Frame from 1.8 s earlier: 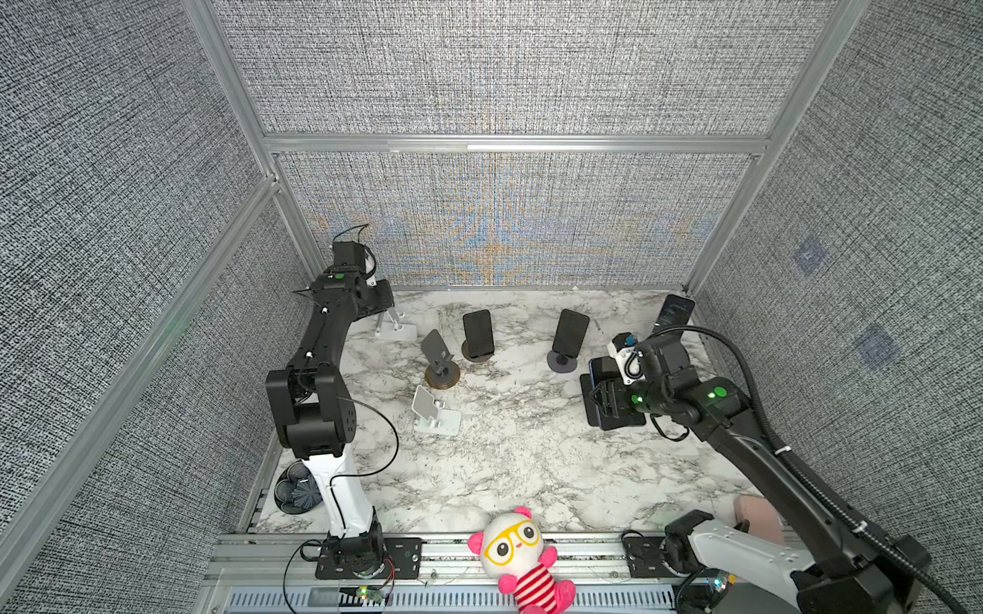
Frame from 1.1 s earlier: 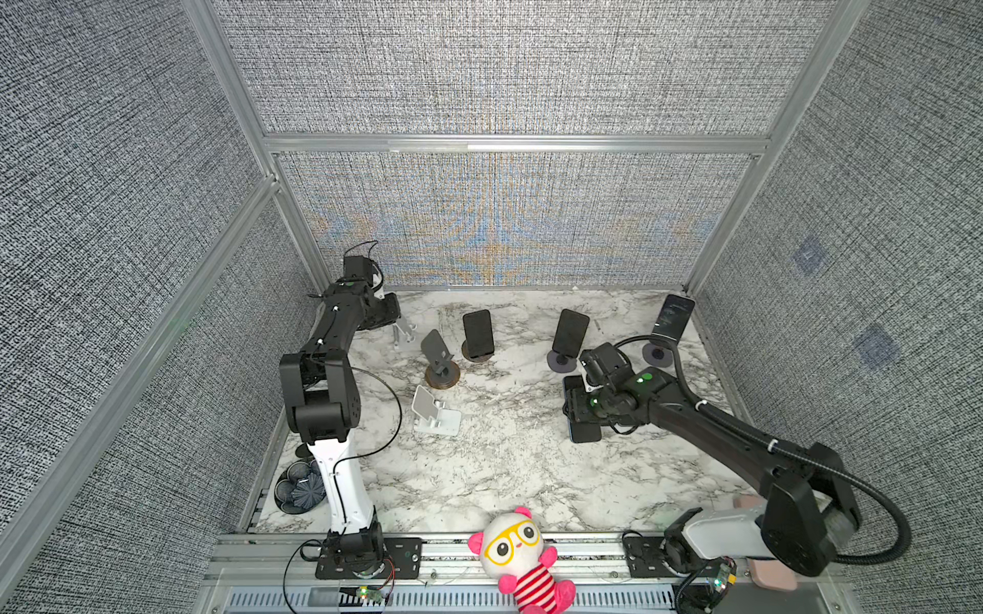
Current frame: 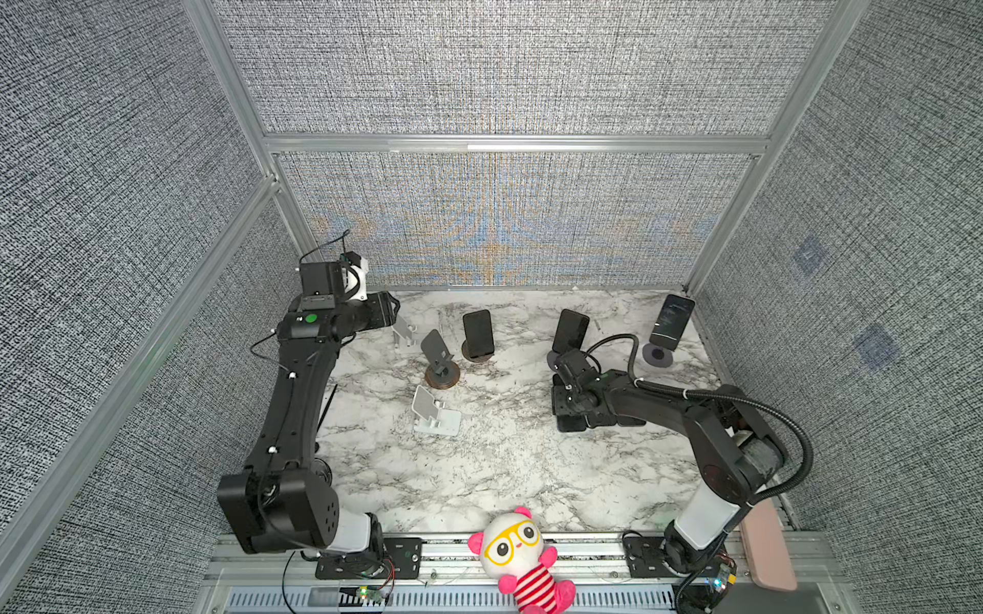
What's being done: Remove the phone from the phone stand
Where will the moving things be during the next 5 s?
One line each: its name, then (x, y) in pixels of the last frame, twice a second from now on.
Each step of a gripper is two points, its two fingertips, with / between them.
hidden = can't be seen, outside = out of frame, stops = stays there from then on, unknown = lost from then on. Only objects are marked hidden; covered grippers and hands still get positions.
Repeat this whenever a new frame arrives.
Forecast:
robot's left gripper: (375, 308)/(398, 304) (398, 322)/(423, 322) (407, 327)/(431, 326) (409, 326)/(433, 325) (410, 325)/(433, 324) (411, 326)/(434, 325) (428, 325)/(450, 326) (474, 327)/(494, 331) (464, 307)/(494, 316) (455, 301)/(479, 309) (461, 312)/(481, 320)
robot's right gripper: (556, 402)/(579, 402) (555, 399)/(580, 398) (552, 394)/(582, 391) (534, 406)/(555, 403) (534, 406)/(554, 403) (533, 389)/(555, 386) (568, 362)/(594, 361) (623, 343)/(651, 349) (617, 354)/(642, 359) (619, 364)/(644, 368) (622, 370)/(647, 374)

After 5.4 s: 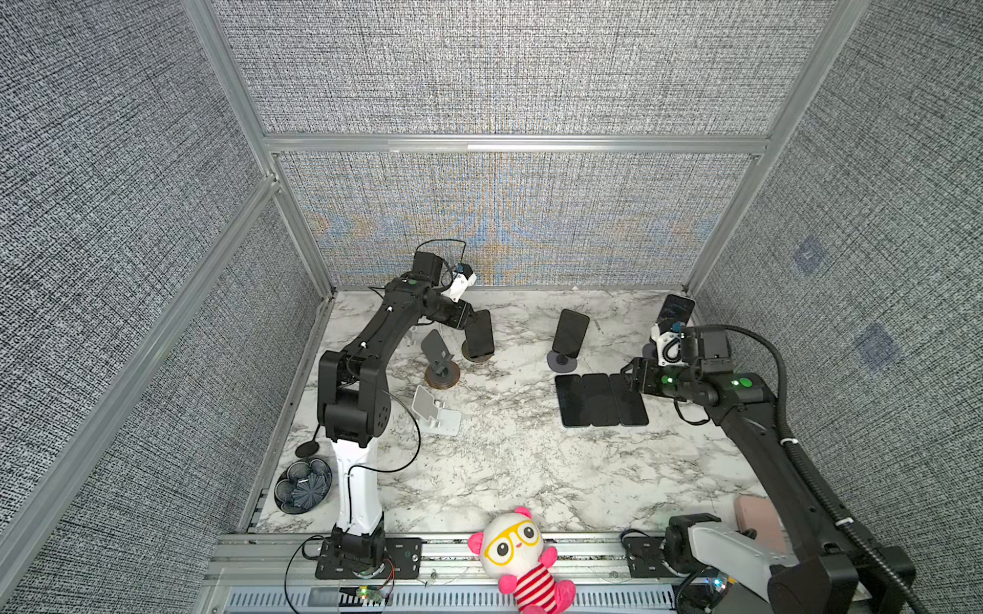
black smartphone: (478, 333) (482, 328) (491, 325) (517, 355) (538, 374) (542, 380) (549, 373) (552, 361) (550, 355) (543, 362) (535, 372)
robot's left gripper: (467, 317)/(476, 320) (471, 319)/(472, 320) (474, 307)/(476, 308) (507, 347)/(508, 348) (523, 356)/(523, 357) (525, 359)/(526, 360) (525, 354)/(530, 369) (534, 344)/(540, 354) (546, 342)/(547, 344) (544, 341)/(545, 341) (533, 360)/(534, 360)
robot's right gripper: (622, 372)/(648, 376) (623, 373)/(649, 377) (617, 371)/(642, 373) (579, 375)/(590, 368) (557, 381)/(561, 373) (548, 379)/(549, 376) (553, 372)/(553, 372) (561, 357)/(561, 357) (558, 351)/(558, 351) (565, 346)/(574, 342) (631, 374)/(638, 375)

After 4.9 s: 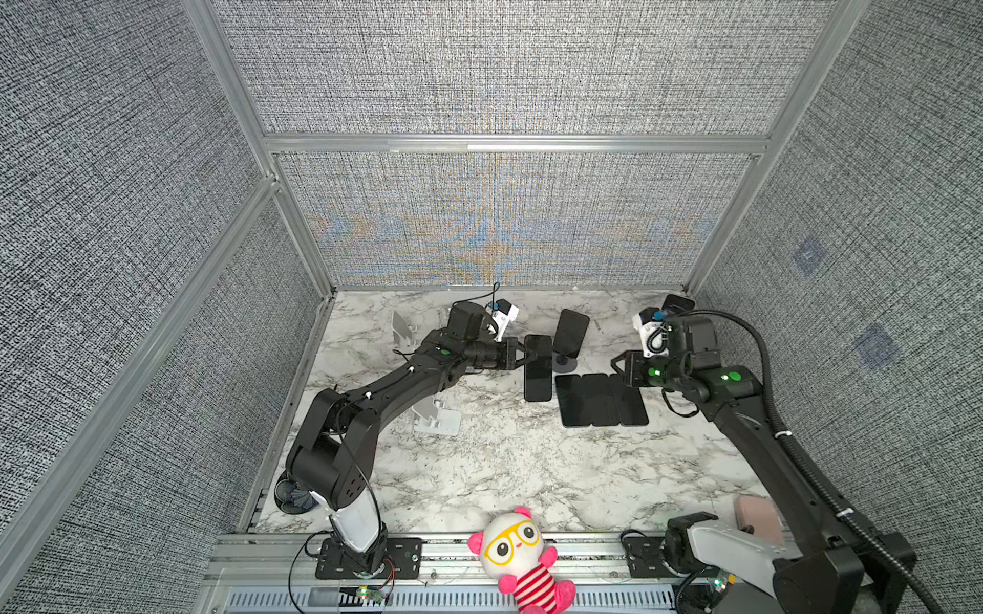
black smartphone: (538, 368) (535, 380) (539, 389) (545, 396) stops
robot's left gripper: (534, 355)/(536, 355) (534, 370)/(536, 369) (536, 379)/(538, 379) (540, 384)/(542, 384) (541, 387)/(543, 386) (538, 389)/(542, 388) (535, 390)/(539, 388) (530, 391)/(543, 384) (521, 394)/(546, 384) (528, 409)/(549, 402) (530, 411)/(551, 403)
robot's right gripper: (612, 362)/(624, 362) (657, 397)/(658, 398) (658, 408)/(659, 409) (651, 402)/(652, 403) (650, 401)/(651, 401) stops

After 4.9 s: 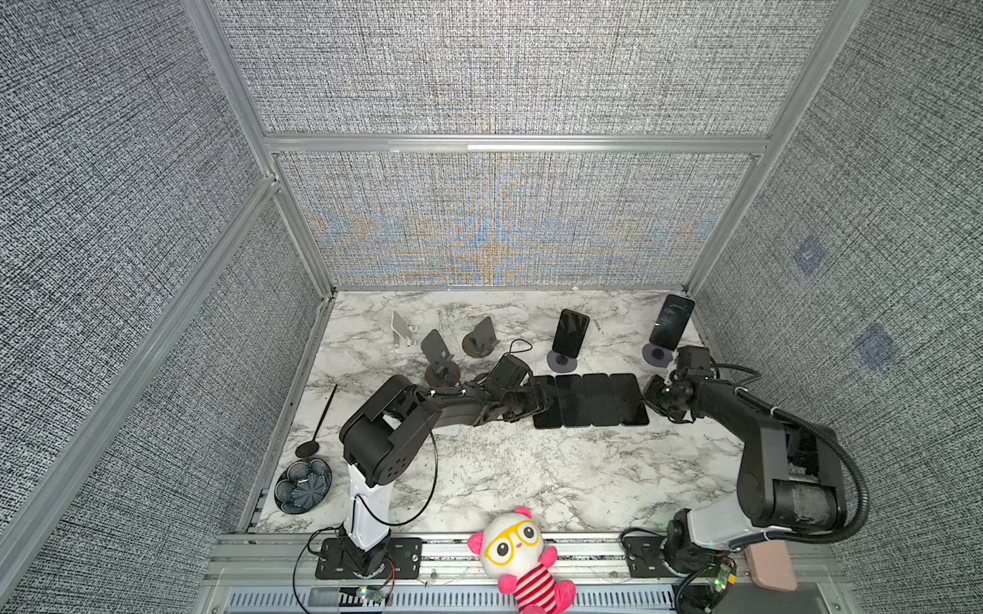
black smartphone: (671, 322) (671, 322) (671, 322) (671, 322) (671, 322) (671, 322) (671, 322) (671, 322) (677, 313) (677, 324) (634, 350)
robot's left gripper: (531, 410)/(552, 402) (525, 398)/(551, 393) (518, 392)/(550, 390) (513, 397)/(546, 396) (507, 397)/(540, 396) (504, 398)/(538, 397) (505, 398)/(538, 397) (506, 398)/(539, 397) (509, 396)/(542, 395) (514, 380)/(547, 385) (542, 370)/(564, 380)
robot's right gripper: (644, 399)/(646, 401) (649, 378)/(652, 380) (686, 328)/(711, 341) (663, 316)/(701, 331) (657, 312)/(693, 325) (658, 313)/(693, 326) (660, 312)/(691, 323) (663, 312)/(686, 321) (669, 303)/(694, 312) (669, 313)/(695, 323) (625, 341)/(648, 348)

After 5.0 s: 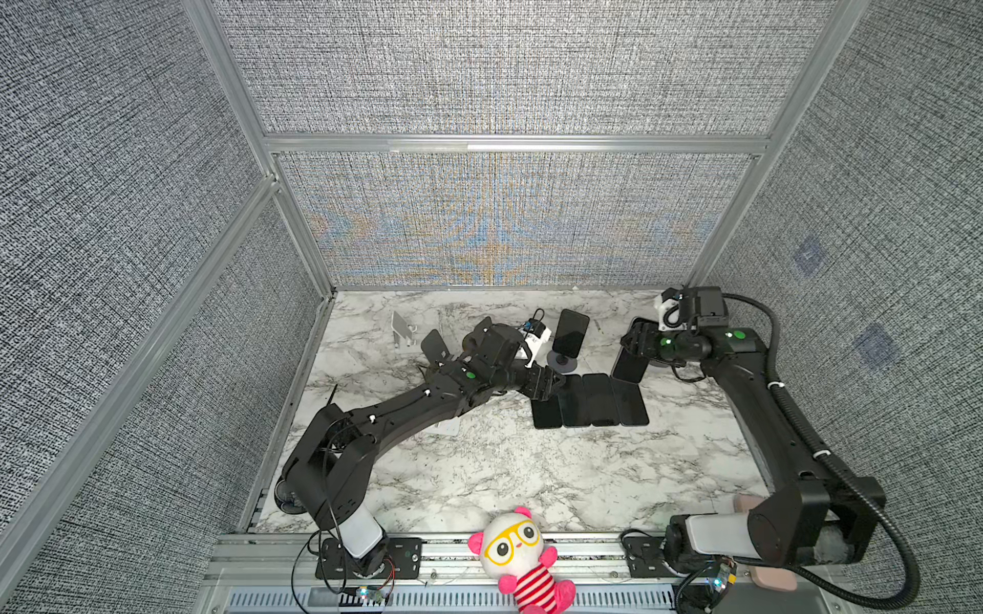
black smartphone: (634, 350) (612, 364) (594, 374) (594, 371) (593, 371) (587, 372) (566, 370) (531, 371) (520, 384) (521, 393) (522, 398)
robot's left gripper: (542, 370)/(564, 380) (574, 383)/(588, 392) (585, 385)/(588, 387) (586, 383)/(587, 384) (584, 380)/(586, 381) (582, 383)/(584, 383) (562, 381)/(564, 382) (523, 382)/(525, 382) (513, 395)/(515, 395) (517, 401)/(519, 400) (519, 404)/(521, 404)
robot's right gripper: (624, 341)/(648, 348) (588, 366)/(609, 371) (581, 366)/(602, 372) (580, 363)/(605, 368) (583, 358)/(615, 364) (597, 354)/(631, 361) (639, 359)/(674, 377) (648, 382)/(669, 395) stops

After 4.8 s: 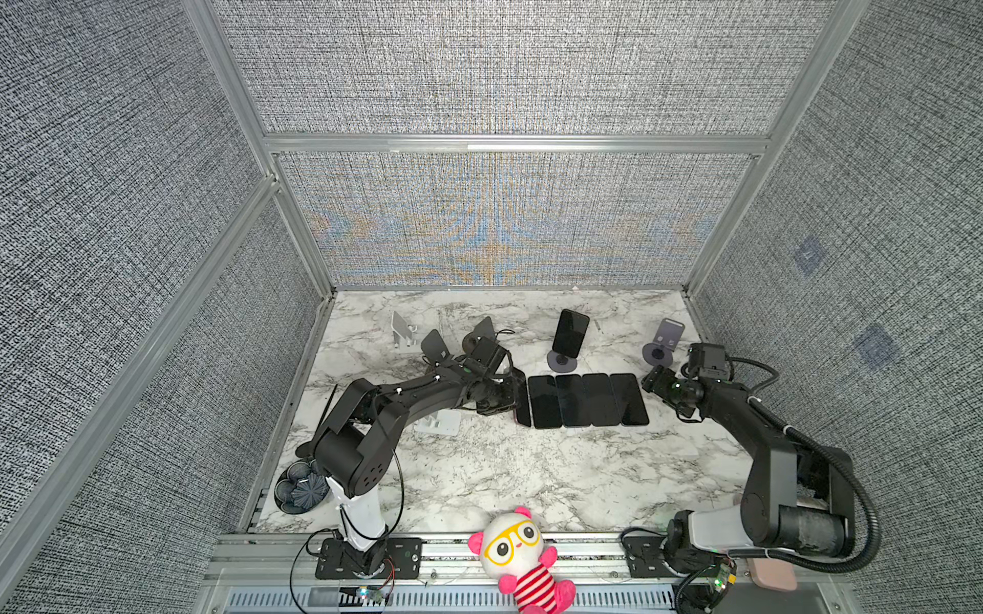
robot's left gripper: (517, 405)/(519, 405) (519, 404)/(521, 404) (515, 409)/(521, 407) (510, 412)/(523, 408) (508, 412)/(526, 407) (504, 411)/(529, 405) (503, 400)/(529, 397) (506, 392)/(531, 397) stops
robot's right gripper: (643, 381)/(669, 398) (643, 382)/(669, 400) (643, 382)/(670, 399) (643, 381)/(670, 398) (642, 378)/(669, 396) (643, 376)/(669, 394) (633, 361)/(656, 373) (594, 335)/(613, 333) (572, 324)/(589, 322) (576, 322)/(581, 322) (594, 315)/(595, 314)

